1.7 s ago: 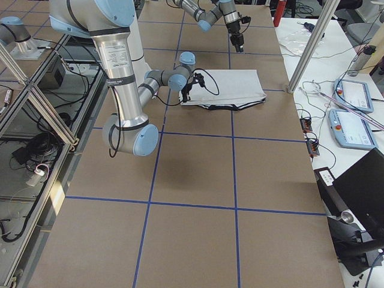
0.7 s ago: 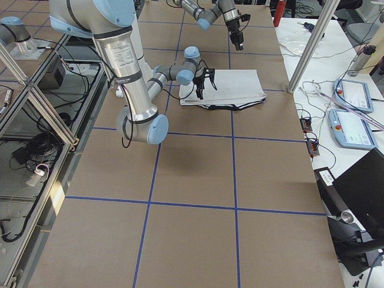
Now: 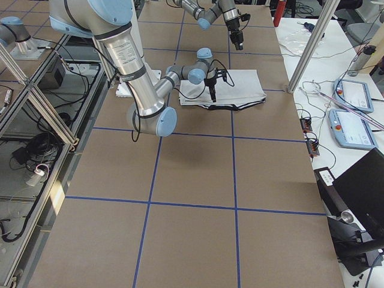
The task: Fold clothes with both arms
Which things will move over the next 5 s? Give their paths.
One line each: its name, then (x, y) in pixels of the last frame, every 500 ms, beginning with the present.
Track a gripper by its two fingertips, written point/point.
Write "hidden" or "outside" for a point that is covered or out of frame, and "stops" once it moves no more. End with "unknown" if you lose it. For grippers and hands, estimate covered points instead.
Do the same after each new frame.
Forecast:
robot's right gripper: (213, 94)/(214, 102) (216, 97)/(218, 105) (218, 104)/(220, 112) (216, 99)/(217, 108) (205, 89)/(201, 98) (193, 92)/(185, 101) (191, 95)/(182, 103) (190, 96)/(181, 104) (190, 96)/(182, 102) stops

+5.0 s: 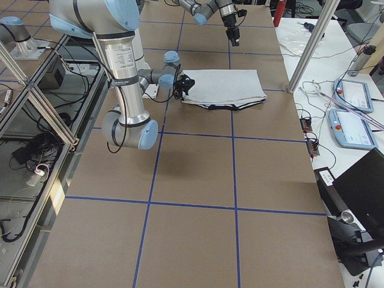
grey shirt with black trim: (222, 89) (222, 89) (221, 89) (221, 89) (221, 89) (220, 89) (219, 89) (217, 88) (214, 88) (220, 88) (224, 88)
robot's left gripper: (235, 47)/(238, 46) (234, 47)/(238, 47) (219, 49)/(222, 50) (196, 60)/(200, 61) (182, 67)/(186, 69) (179, 69)/(183, 72) (178, 71)/(181, 73) (180, 68)/(180, 68) (182, 57)/(182, 57) (204, 50)/(204, 50) (222, 54)/(222, 54)
robot's right gripper: (187, 96)/(183, 100) (185, 96)/(185, 96) (185, 93)/(184, 93) (183, 91)/(182, 91) (182, 91)/(181, 91) (182, 90)/(181, 91) (182, 90)/(181, 91) (182, 90)/(181, 91) (179, 85)/(178, 86) (201, 77)/(200, 78) (224, 81)/(223, 81)

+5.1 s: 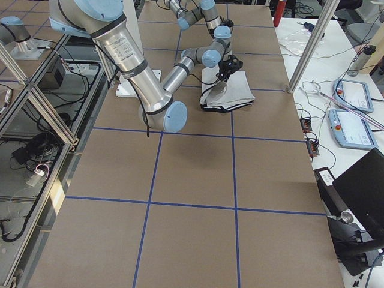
grey shirt with black trim: (225, 88) (228, 88) (231, 88) (231, 88) (231, 88) (231, 88) (234, 89) (240, 91) stops
robot's left gripper: (224, 56)/(225, 56) (233, 62)/(233, 62) (246, 59)/(247, 60) (251, 53)/(253, 55) (250, 47)/(252, 48) (249, 42)/(251, 43) (249, 41)/(251, 42) (249, 41)/(251, 42) (248, 41)/(249, 42) (241, 38)/(241, 39) (238, 26)/(236, 28)
robot's right gripper: (227, 82)/(226, 82) (238, 90)/(238, 90) (256, 92)/(253, 98) (268, 92)/(264, 103) (250, 84)/(246, 95) (236, 88)/(235, 90) (247, 94)/(247, 94) (263, 99)/(263, 99) (265, 101)/(265, 101) (254, 109)/(254, 109) (240, 140)/(240, 141)

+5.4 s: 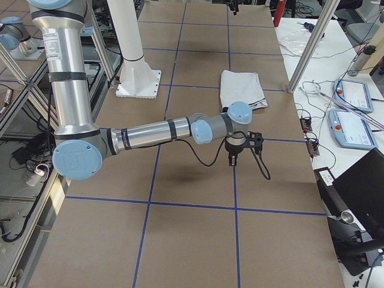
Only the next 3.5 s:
robot's left gripper: (237, 11)/(235, 15) (234, 0)/(231, 4) outside/(226, 3) outside/(224, 2) stops
robot's right gripper: (231, 161)/(231, 166) (214, 165)/(214, 183) (212, 162)/(210, 181) stops

